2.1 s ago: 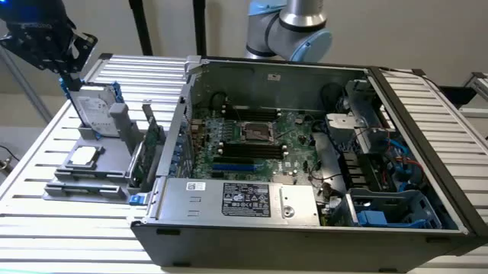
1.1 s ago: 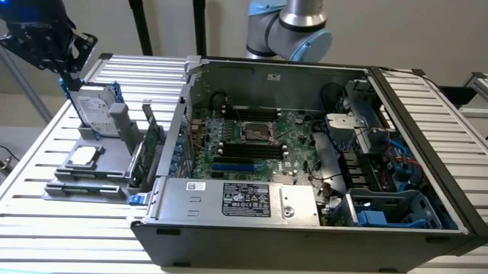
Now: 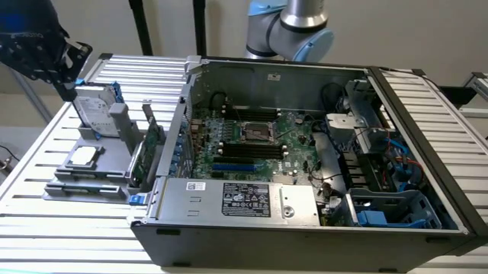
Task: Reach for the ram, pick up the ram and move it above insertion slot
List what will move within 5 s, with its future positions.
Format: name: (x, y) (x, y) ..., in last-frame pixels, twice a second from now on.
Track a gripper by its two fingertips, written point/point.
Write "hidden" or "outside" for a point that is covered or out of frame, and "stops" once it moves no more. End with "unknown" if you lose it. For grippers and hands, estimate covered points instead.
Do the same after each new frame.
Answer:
gripper: (73, 97)/(73, 97) (68, 108)/(68, 107) (63, 119)/(63, 119) (62, 126)/(61, 126) (61, 128)/(61, 128) (61, 129)/(61, 129) (61, 129)/(61, 129) stops

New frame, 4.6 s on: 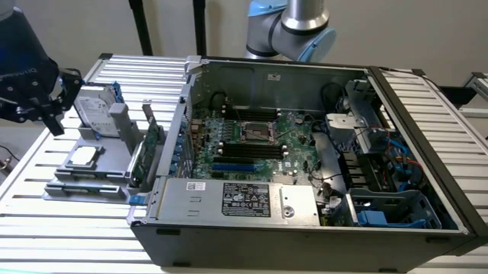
gripper: (61, 132)/(61, 132) (61, 133)/(61, 133) (61, 134)/(61, 134) (61, 135)/(61, 135) (61, 136)/(61, 136) (61, 137)/(61, 137) (61, 138)/(61, 139) (62, 140)/(62, 140) (63, 142)/(62, 142) (64, 144)/(63, 144) (64, 145)/(64, 145)

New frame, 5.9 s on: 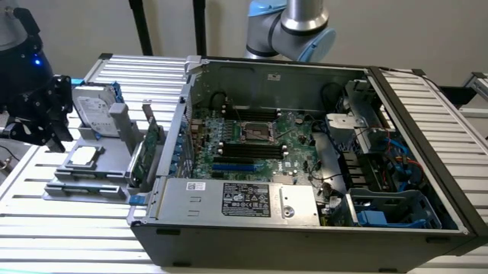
gripper: (67, 142)/(61, 151) (68, 145)/(61, 155) (68, 149)/(62, 159) (70, 153)/(64, 162) (72, 156)/(66, 165) (74, 159)/(68, 169) (76, 162)/(70, 172) (78, 165)/(72, 175) (80, 169)/(74, 178) (82, 172)/(76, 181) (83, 175)/(78, 185)

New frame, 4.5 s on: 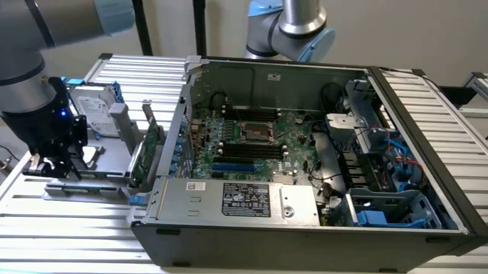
gripper: (82, 172)/(76, 181) (83, 175)/(78, 185) (84, 179)/(79, 188) (85, 181)/(80, 190) (86, 182)/(81, 192) (87, 184)/(82, 193) (88, 186)/(84, 195) (89, 187)/(84, 196) (90, 187)/(85, 196) (90, 188)/(86, 196) (88, 191)/(87, 193)

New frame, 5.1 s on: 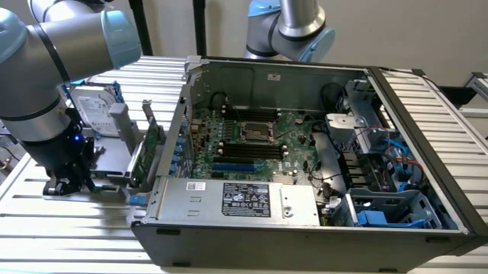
green RAM module: (84, 190) (84, 190) (83, 189) (82, 187) (79, 183) (74, 177) (70, 171) (66, 165) (69, 158) (73, 151) (76, 144)
gripper: (88, 191)/(87, 193) (88, 191)/(87, 193) (88, 191)/(87, 193) (87, 190)/(86, 191) (85, 186)/(84, 188) (81, 181)/(81, 183) (77, 174)/(76, 176) (74, 167)/(73, 169) (77, 161)/(76, 162) (80, 153)/(79, 155) (84, 145)/(83, 147)

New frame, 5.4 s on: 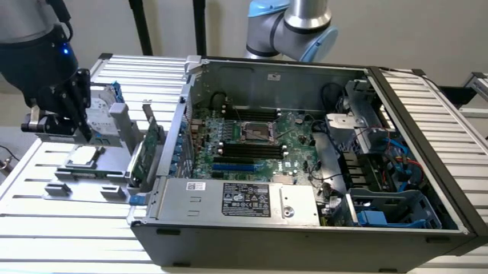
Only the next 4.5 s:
green RAM module: (79, 139) (82, 130) (87, 123) (95, 117) (104, 110) (116, 107) (128, 104) (143, 102) (158, 101) (172, 100)
gripper: (87, 139)/(86, 141) (92, 131)/(91, 133) (98, 124)/(97, 125) (106, 117)/(105, 119) (115, 110)/(114, 112) (125, 105)/(125, 107) (141, 103)/(140, 105) (156, 102)/(156, 103) (171, 101)/(171, 102) (184, 100)/(184, 101)

